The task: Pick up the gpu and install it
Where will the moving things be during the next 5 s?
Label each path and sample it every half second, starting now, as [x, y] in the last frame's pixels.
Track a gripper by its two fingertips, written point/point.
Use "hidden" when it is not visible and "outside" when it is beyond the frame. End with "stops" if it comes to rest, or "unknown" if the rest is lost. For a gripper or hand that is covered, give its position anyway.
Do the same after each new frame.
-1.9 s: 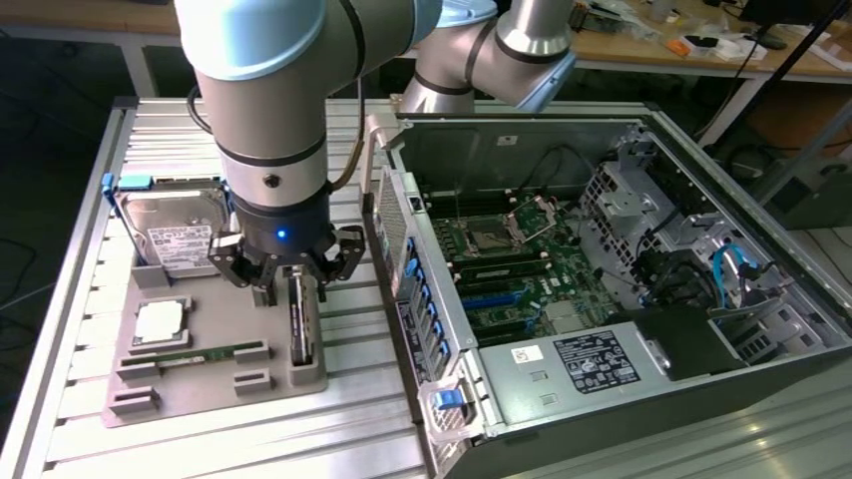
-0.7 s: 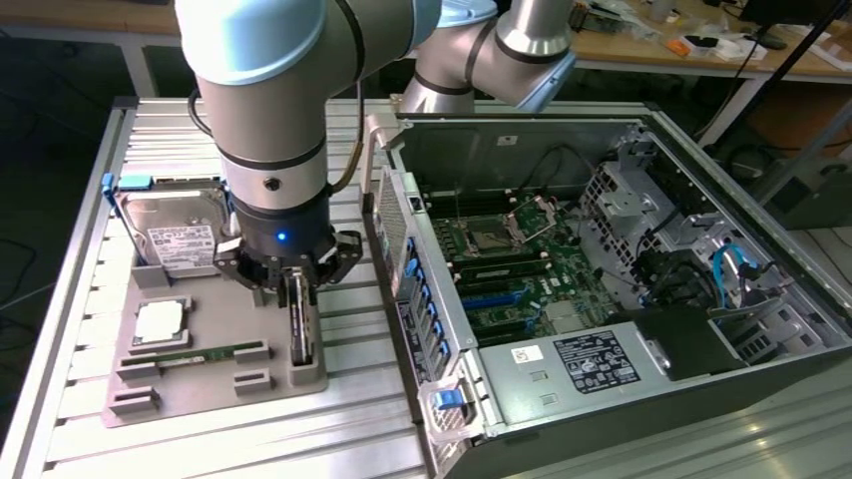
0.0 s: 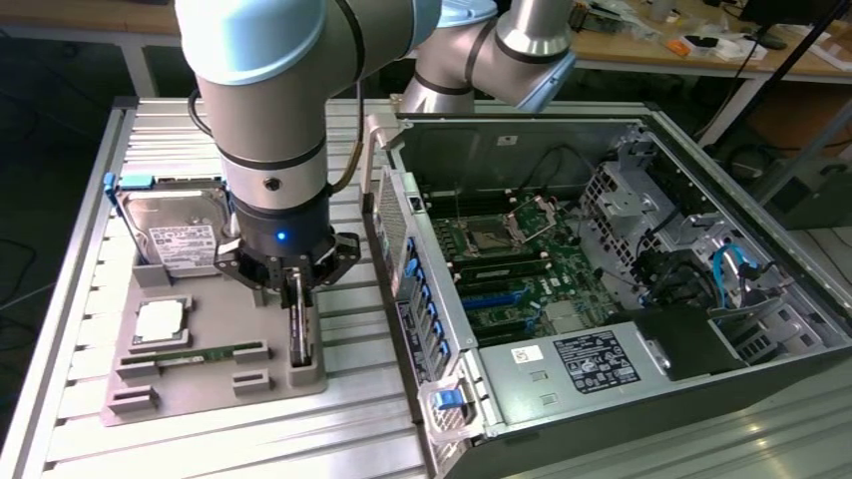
graphics card: [301, 319] [301, 319] [301, 319] [301, 319] [300, 316] [300, 311] [299, 303] [298, 295] [297, 288] [296, 277] [295, 265]
gripper: [309, 300]/[292, 302] [309, 300]/[292, 302] [309, 300]/[292, 302] [309, 300]/[292, 302] [309, 297]/[292, 299] [308, 290]/[291, 292] [308, 282]/[291, 283] [307, 273]/[289, 274] [307, 264]/[289, 265] [306, 253]/[288, 255] [306, 243]/[287, 244]

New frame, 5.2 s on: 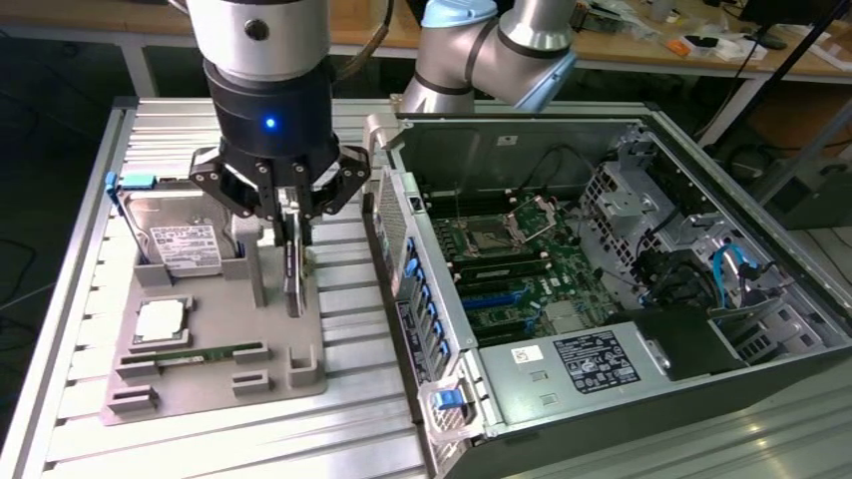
graphics card: [294, 261] [293, 245] [291, 230] [290, 216] [290, 208] [290, 206] [291, 206] [294, 206] [308, 205] [319, 205] [329, 203]
gripper: [306, 238]/[286, 239] [305, 221]/[284, 222] [304, 207]/[283, 208] [303, 192]/[281, 193] [303, 185]/[281, 185] [303, 185]/[281, 185] [303, 185]/[281, 185] [305, 184]/[283, 185] [317, 184]/[295, 184] [329, 183]/[307, 184] [340, 182]/[319, 183]

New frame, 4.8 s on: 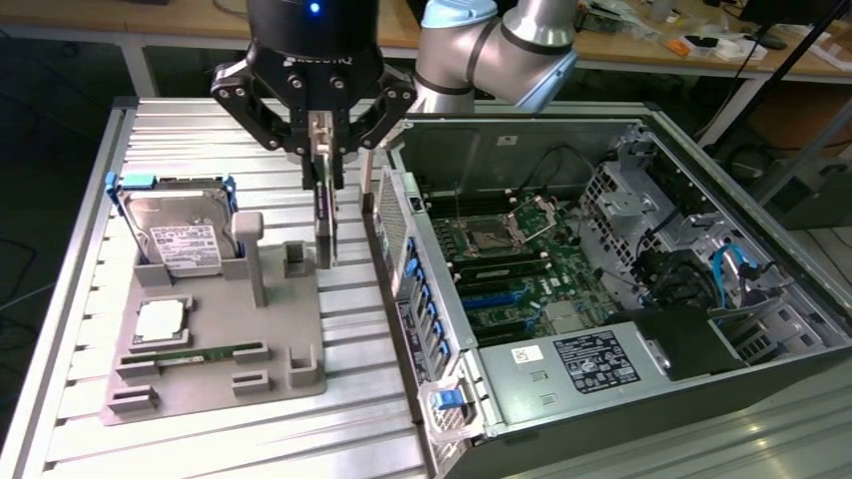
graphics card: [326, 204] [334, 203] [342, 202] [353, 201] [366, 200] [382, 199] [398, 198] [413, 197] [427, 196] [435, 195] [439, 195]
gripper: [336, 183]/[314, 183] [345, 182]/[324, 183] [353, 182]/[332, 182] [363, 181]/[342, 182] [375, 180]/[354, 181] [389, 179]/[369, 180] [407, 178]/[387, 179] [422, 177]/[402, 178] [435, 177]/[416, 177] [448, 176]/[429, 177] [453, 176]/[434, 176]

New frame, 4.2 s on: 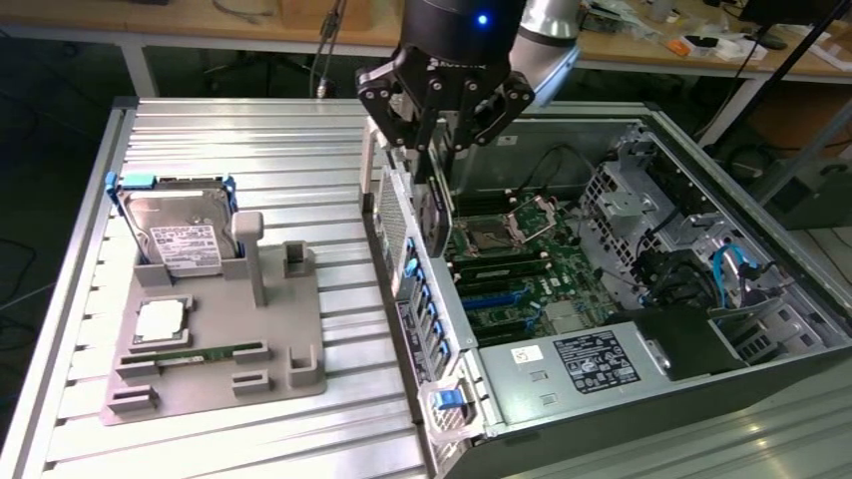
graphics card: [433, 196] [436, 195] [440, 195] [444, 194] [451, 194] [463, 192] [476, 191] [492, 190] [506, 189] [516, 188] [523, 188]
gripper: [440, 176]/[421, 177] [452, 176]/[434, 177] [453, 176]/[434, 176] [453, 176]/[434, 176] [454, 176]/[435, 176] [466, 175]/[448, 176] [485, 174]/[467, 174] [500, 173]/[483, 174] [513, 172]/[496, 173] [525, 171]/[508, 172] [532, 171]/[515, 172]

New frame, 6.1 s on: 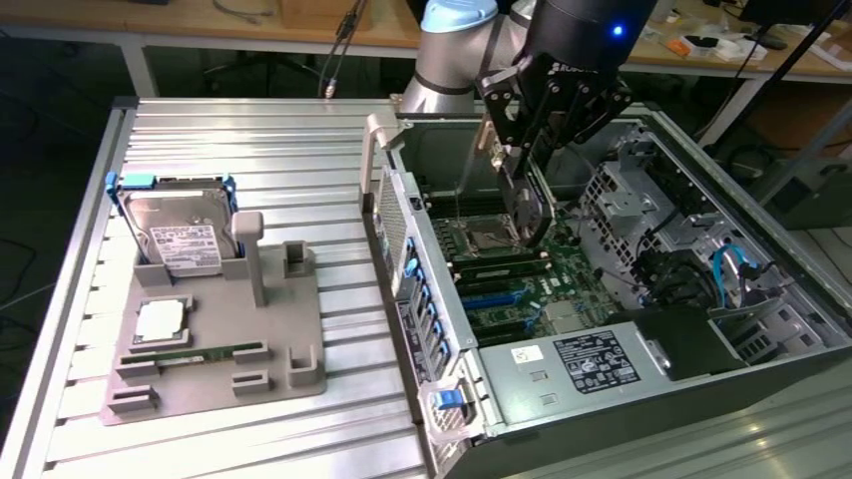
graphics card: [526, 188] [528, 187] [538, 186] [554, 184] [562, 184] stops
gripper: [532, 171]/[515, 172] [532, 171]/[515, 172] [545, 170]/[529, 171] [564, 170]/[548, 170] [571, 169]/[556, 170] stops

